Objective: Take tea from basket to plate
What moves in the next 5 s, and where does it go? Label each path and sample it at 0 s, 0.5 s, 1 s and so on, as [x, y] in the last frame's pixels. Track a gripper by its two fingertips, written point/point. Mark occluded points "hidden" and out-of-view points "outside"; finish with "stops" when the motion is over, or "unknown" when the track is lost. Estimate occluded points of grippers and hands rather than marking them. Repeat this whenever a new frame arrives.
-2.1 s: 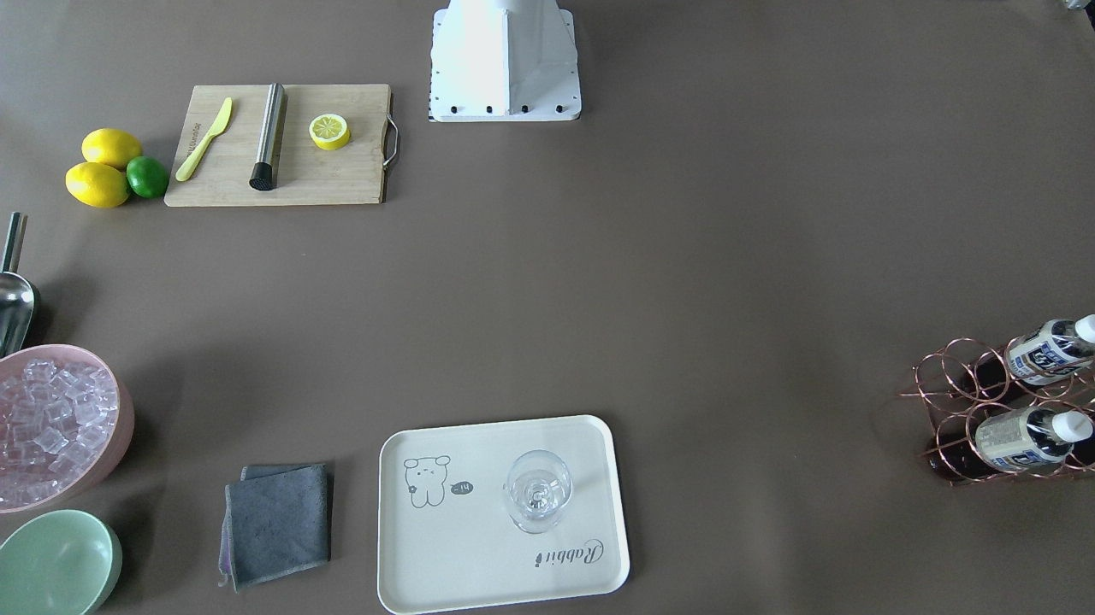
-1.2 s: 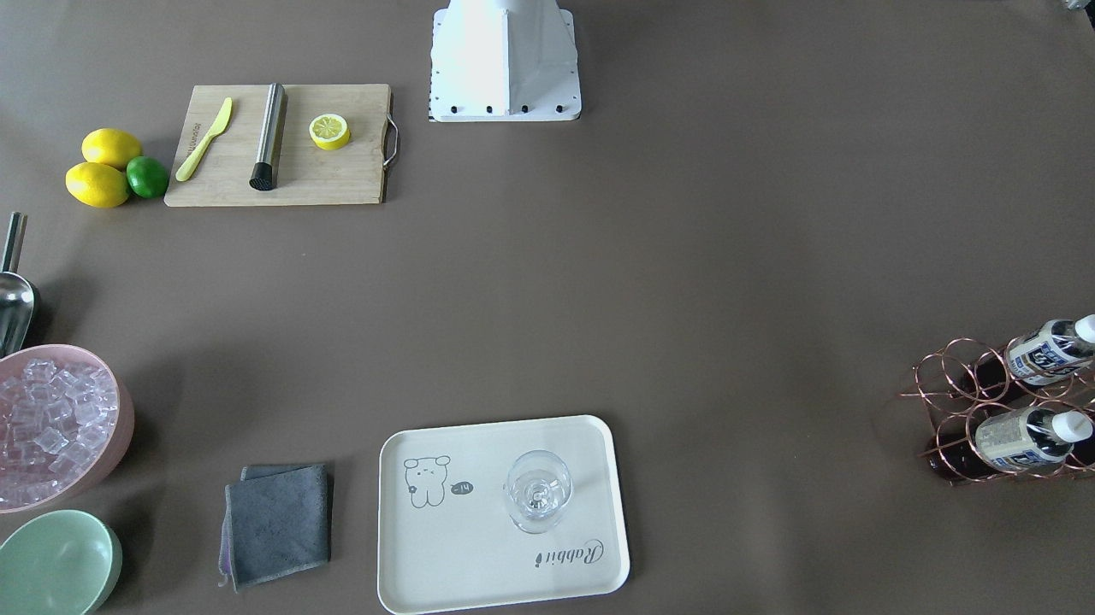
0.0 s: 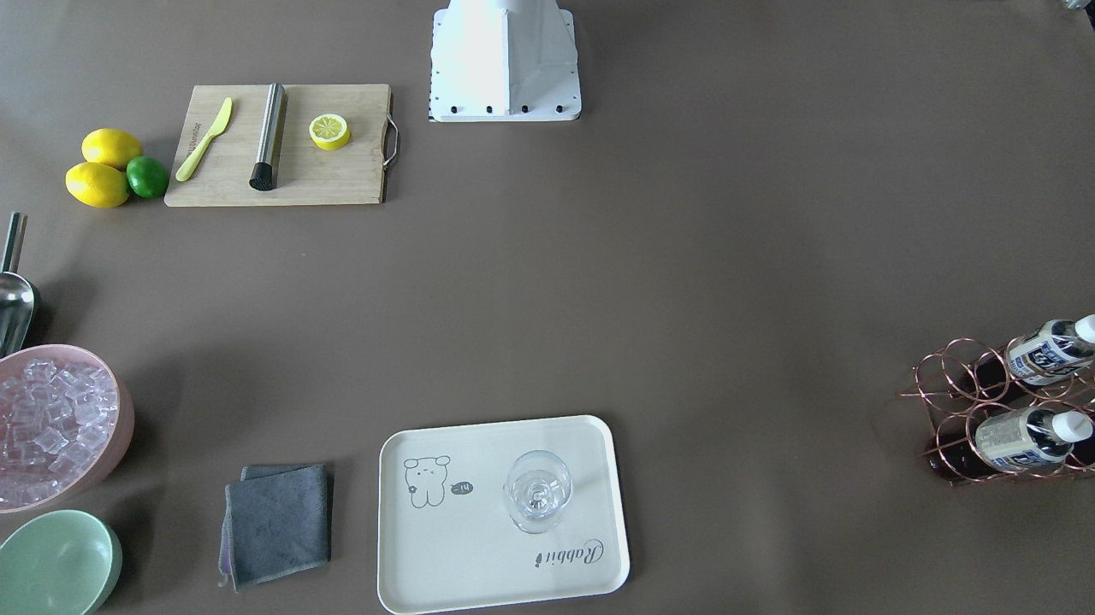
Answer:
copper wire basket: [1030, 407] [1017, 378] [1004, 349] [981, 321] [881, 304] [780, 286] [683, 258] [596, 232] [557, 230] [519, 228] [512, 227]
tea bottle with white cap: [1009, 441] [998, 417] [987, 393] [963, 370] [840, 347] [717, 324] [616, 294] [531, 267] [493, 260] [456, 253] [448, 251]
tea bottle with white cap: [1032, 360] [1023, 334] [1014, 307] [994, 282] [888, 268] [782, 253] [683, 228] [596, 203] [557, 200] [519, 197] [512, 196]
tea bottle with white cap: hidden hidden hidden [1077, 344] [972, 335] [867, 325] [763, 296] [671, 266] [630, 261] [590, 257] [582, 256]
robot's left gripper: outside outside outside outside [1035, 253]/[1021, 234] [869, 240]/[860, 221] [724, 211]/[720, 194] [602, 176]/[599, 160] [544, 154]/[541, 139] [535, 157]/[532, 143] [528, 151]/[525, 137]
robot's right gripper: outside outside outside outside outside outside outside outside outside outside [137, 274]/[61, 329]

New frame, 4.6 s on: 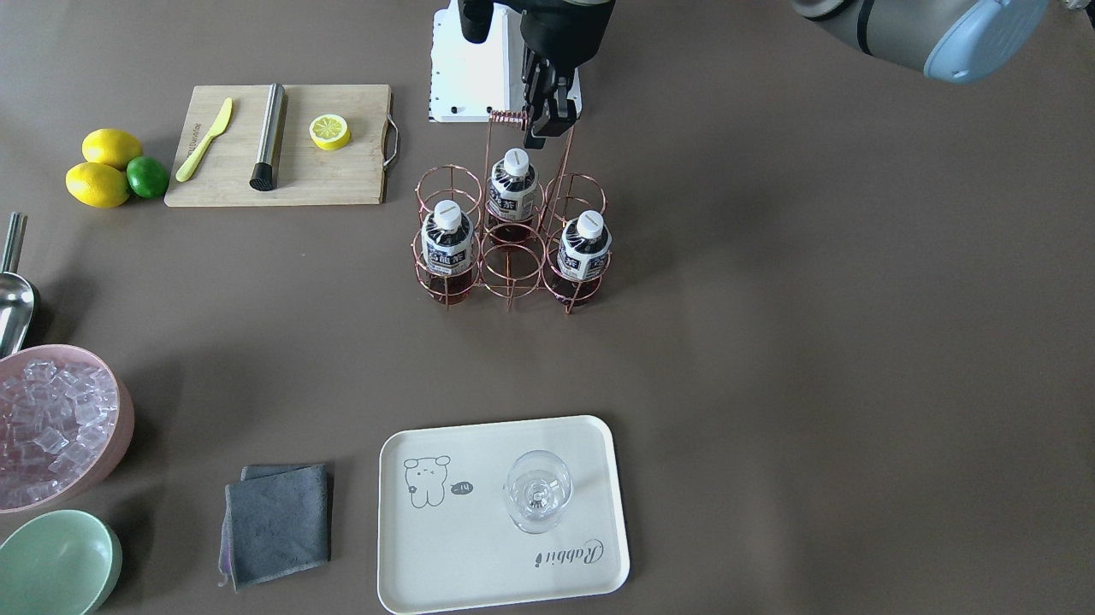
robot's right gripper: outside [170, 269]/[96, 325] [297, 244]/[231, 304] [366, 235]/[299, 294] [414, 216]/[352, 271] [451, 192]/[387, 240] [470, 187]/[409, 230] [469, 193]/[414, 231] [464, 205]/[422, 234] [461, 212]/[429, 233] [463, 213]/[433, 232]

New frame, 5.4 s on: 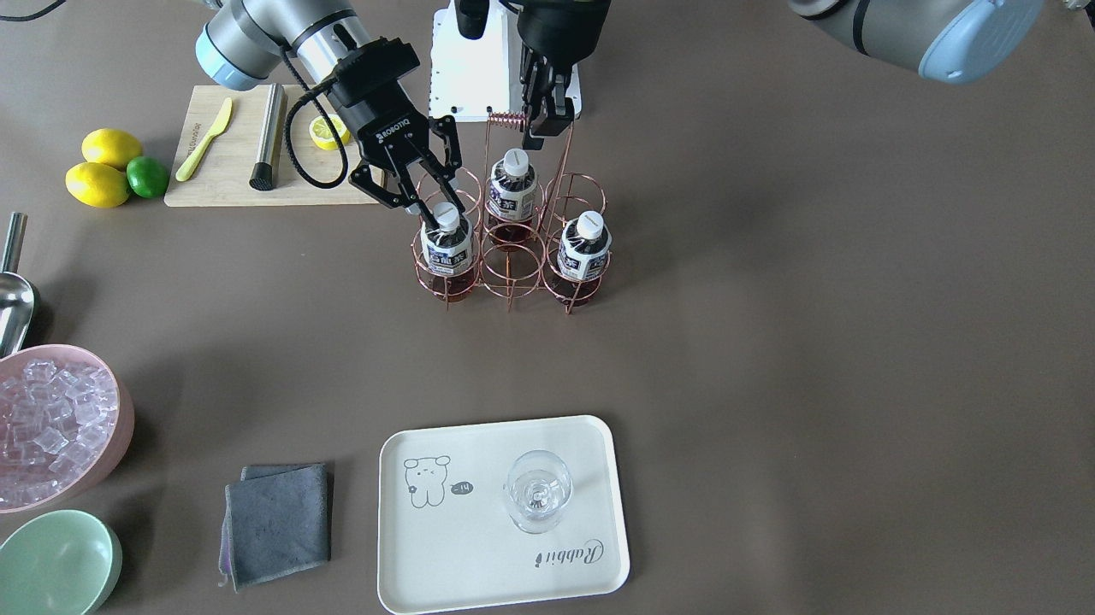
tea bottle with white cap: [448, 251] [448, 215] [422, 218] [378, 242] [312, 302] [321, 419] [354, 481] [391, 515] [410, 512] [418, 509] [420, 507]
robot's right gripper: [461, 215]/[440, 229] [463, 176]/[439, 191] [443, 171]/[416, 187] [382, 186]/[351, 204] [304, 275]/[269, 292] [307, 404]/[273, 421] [336, 503]/[300, 520] [388, 509]/[354, 523] [411, 506]/[379, 518] [426, 498]/[394, 510] [448, 480]/[376, 507]

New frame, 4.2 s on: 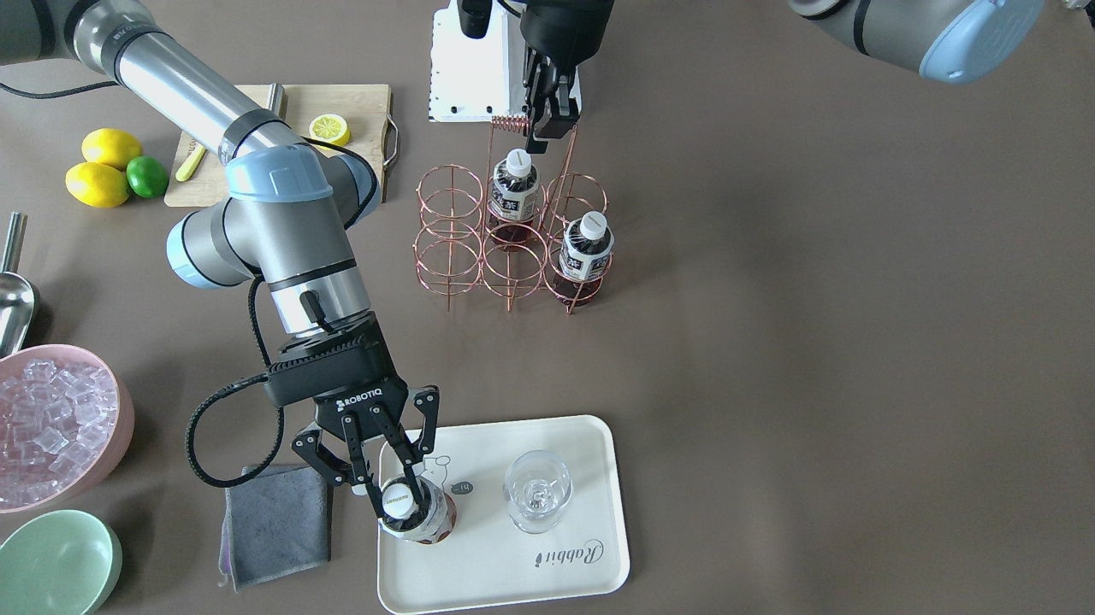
copper wire basket: [512, 227] [516, 231] [520, 235] [531, 242] [600, 265] [687, 289] [824, 317] [961, 344] [1023, 360] [1044, 371] [1053, 382]
tea bottle with white cap: [513, 198] [519, 202] [524, 206] [536, 212] [604, 233] [692, 255] [833, 280] [974, 305] [1038, 322] [1058, 333] [1068, 345]
tea bottle with white cap: [582, 256] [589, 261] [596, 266] [610, 273] [686, 297] [777, 322] [909, 351] [1041, 381] [1090, 398] [1092, 409] hidden
robot's left gripper: [534, 162]/[531, 148] [534, 162]/[531, 148] [537, 163]/[534, 149] [565, 167]/[561, 153] [625, 181]/[618, 167] [779, 220]/[769, 204] [987, 254]/[972, 236] outside outside outside outside
robot's right gripper: [419, 503]/[387, 515] [434, 492]/[389, 509] [457, 468]/[370, 501] [435, 428]/[346, 465] [324, 330]/[228, 356] [176, 300]/[84, 307] outside outside outside outside outside

